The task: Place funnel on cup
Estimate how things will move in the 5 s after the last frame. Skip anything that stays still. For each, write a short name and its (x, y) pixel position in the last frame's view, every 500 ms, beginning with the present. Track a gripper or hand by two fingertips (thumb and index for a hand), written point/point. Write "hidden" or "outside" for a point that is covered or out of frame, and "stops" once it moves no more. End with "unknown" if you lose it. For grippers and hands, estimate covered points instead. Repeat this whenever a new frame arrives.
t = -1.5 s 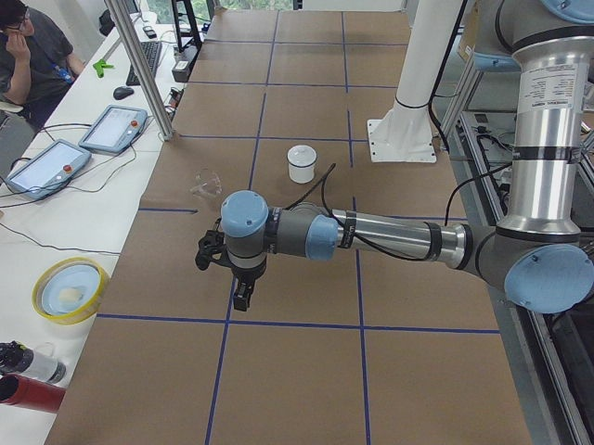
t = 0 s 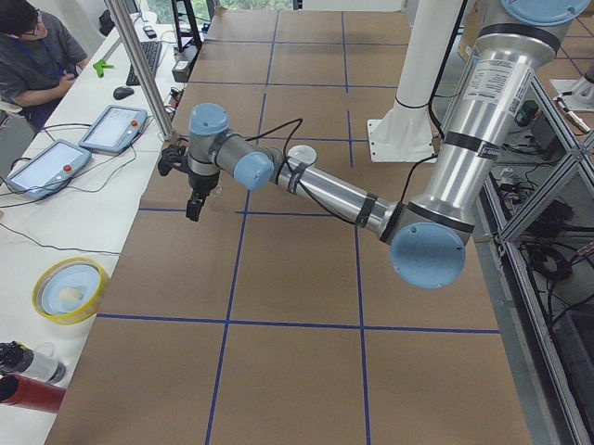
human hand on the right: outside outside outside (33, 52)/(26, 51) (33, 53)/(26, 52) (33, 54)/(25, 53) (32, 55)/(25, 54) (32, 56)/(24, 55) (32, 56)/(24, 55) (33, 56)/(26, 55) (42, 62)/(38, 64)
robot's left gripper: (195, 223)/(206, 199) (228, 182)/(233, 160) (284, 153)/(283, 134) (303, 151)/(300, 134) (303, 154)/(300, 139) (300, 156)/(298, 142) (300, 156)/(297, 142) (300, 155)/(298, 142) (301, 152)/(300, 145) (301, 151)/(300, 145) (296, 146)/(295, 140)

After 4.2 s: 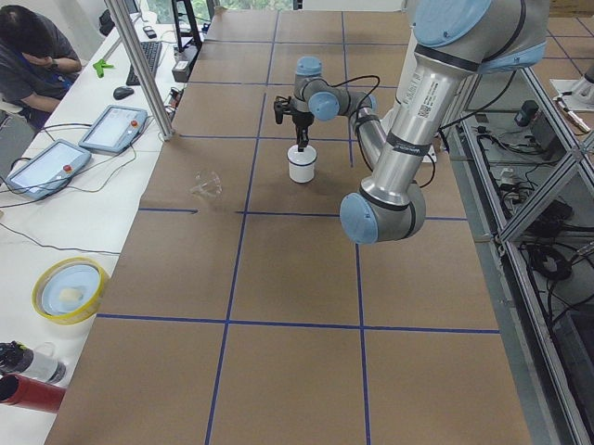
white round lid: (302, 154) (302, 155) (305, 171) (307, 187) (311, 198) (316, 200) stops
human hand on the right: (32, 56)/(24, 55) (35, 57)/(28, 56) (46, 65)/(43, 67) (56, 74)/(58, 78) (63, 74)/(66, 80) (62, 60)/(65, 66) (55, 44)/(56, 48) (45, 28)/(43, 29) (36, 12)/(30, 10) outside outside
robot's left gripper: (301, 152)/(300, 145) (300, 149)/(299, 143) (297, 150)/(297, 143) (307, 180)/(308, 173) (311, 197)/(311, 190) (315, 198)/(315, 191) (316, 200)/(316, 193) (314, 199)/(314, 185) (286, 191)/(282, 169) (257, 166)/(243, 145) (236, 167)/(218, 150)

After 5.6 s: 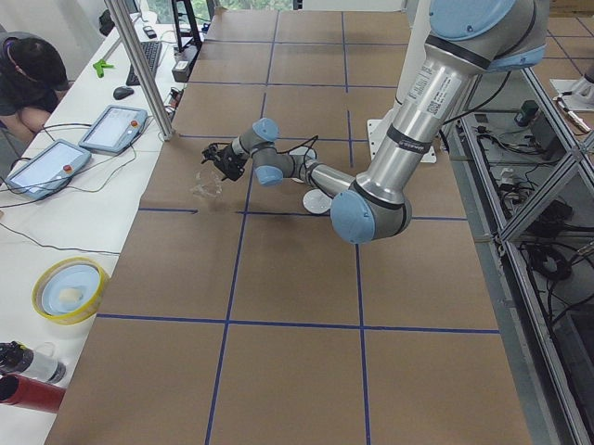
clear glass funnel: (207, 185) (207, 185) (207, 185) (207, 185) (207, 185) (200, 170) (213, 139) (240, 120) (273, 129) (306, 138) (308, 145)
human hand on the left: outside outside outside outside outside outside outside outside outside (67, 66)/(71, 70) (83, 60)/(88, 64)
human hand on the right: outside outside outside outside outside outside outside outside outside (64, 63)/(68, 70) (78, 58)/(83, 65)
robot's left gripper: (223, 180)/(205, 164) (215, 185)/(198, 169) (208, 181)/(197, 171) (205, 182)/(195, 173) (201, 177)/(197, 174) (193, 164)/(193, 163) (197, 124)/(196, 123) (234, 99)/(234, 99) (286, 111)/(285, 110) (305, 131)/(305, 130) (302, 141)/(302, 140)

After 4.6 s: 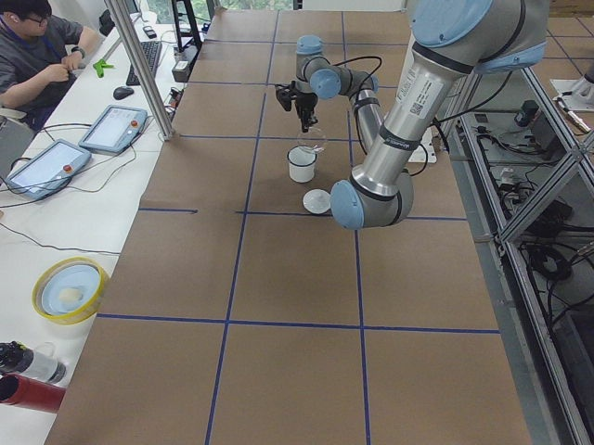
clear glass funnel: (312, 140) (307, 147) (303, 151) stops
human hand on the left: (67, 66)/(71, 70) (87, 59)/(92, 63) (100, 55)/(105, 59) stops
human hand on the right: (64, 63)/(68, 70) (82, 57)/(87, 63) (93, 53)/(99, 60) stops
robot's left gripper: (305, 133)/(305, 132) (301, 142)/(301, 142) (300, 145)/(300, 144) (300, 146)/(299, 145) (301, 150)/(295, 137) (283, 144)/(278, 127) (249, 181)/(255, 160) (247, 265)/(259, 238) (271, 326)/(278, 292) (274, 327)/(279, 293) (274, 330)/(279, 296)

